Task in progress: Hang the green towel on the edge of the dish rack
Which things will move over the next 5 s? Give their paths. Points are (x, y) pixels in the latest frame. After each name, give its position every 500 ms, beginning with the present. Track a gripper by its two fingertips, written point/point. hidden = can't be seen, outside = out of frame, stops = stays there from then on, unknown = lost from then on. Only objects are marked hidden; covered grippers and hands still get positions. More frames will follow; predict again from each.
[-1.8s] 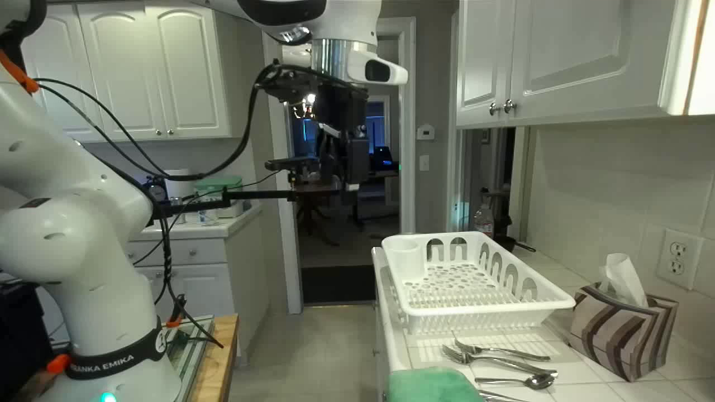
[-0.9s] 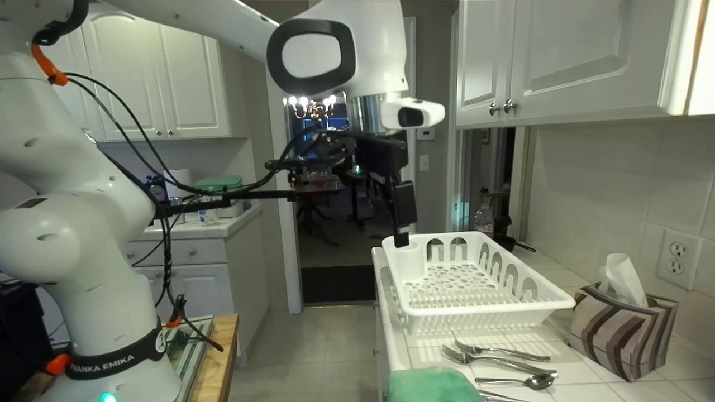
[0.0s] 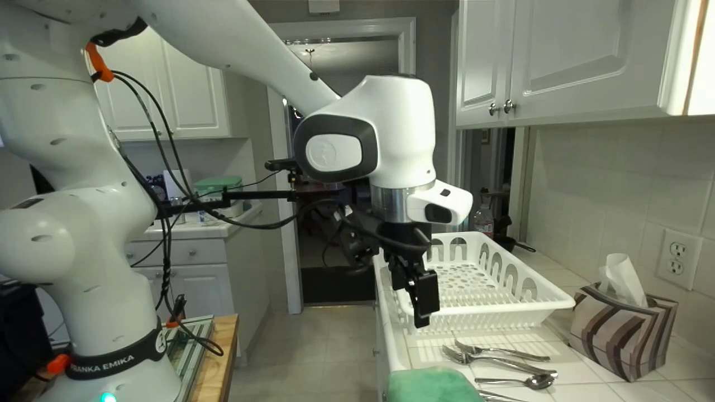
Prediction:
green towel: (433, 392) (433, 392) (433, 392) (433, 392) (433, 392) (433, 392) (433, 392) (433, 390) (430, 379) (427, 368) (445, 329)
gripper: (422, 326)/(400, 292) (424, 331)/(402, 296) (436, 357)/(416, 320) (457, 381)/(434, 343) (470, 395)/(446, 355) outside/(449, 365) outside/(457, 383) (468, 398)/(466, 394) (465, 378)/(462, 375) (461, 349)/(458, 346) (476, 300)/(473, 298)

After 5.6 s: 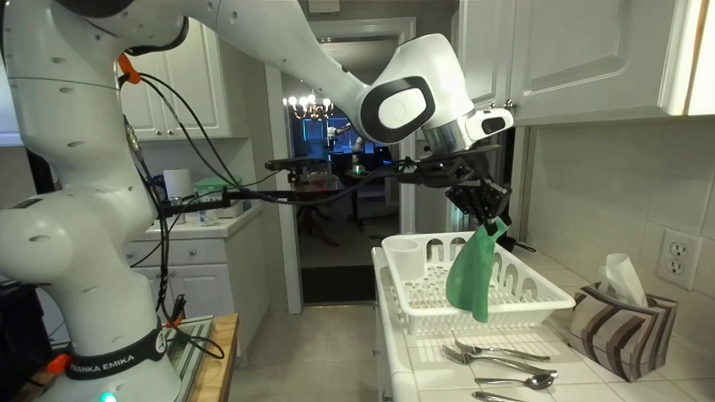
green towel: (473, 272) (480, 264) (487, 255) (487, 252) (486, 254) (488, 256) (504, 256) (512, 257) (516, 261) (520, 265) (522, 267)
gripper: (494, 233)/(491, 233) (502, 217)/(499, 216) (507, 218)/(504, 217) (504, 218)/(500, 218) (502, 221)/(499, 221) (503, 223)/(500, 223) (517, 223)/(514, 223) (526, 222)/(523, 222) (531, 230)/(527, 230) (537, 234)/(534, 233) (541, 239)/(538, 239)

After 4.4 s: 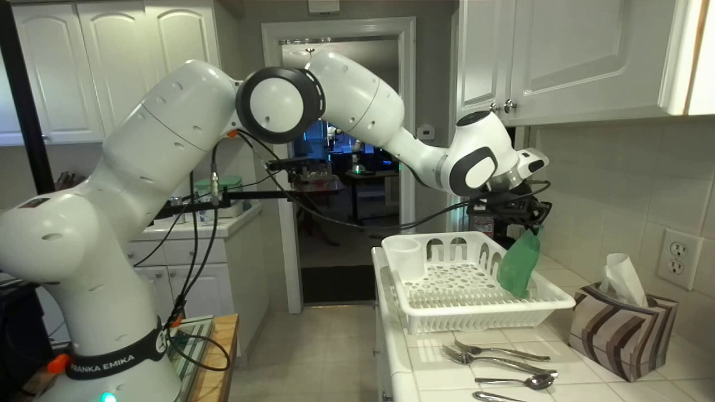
gripper: (536, 233)/(533, 233) (540, 238)/(537, 238) (545, 241)/(542, 241) (549, 238)/(546, 238) (558, 242)/(541, 241) (567, 238)/(533, 234) (561, 237)/(529, 230) (557, 241)/(528, 232) (538, 243)/(512, 233) (494, 252)/(473, 240) (473, 233)/(454, 223)

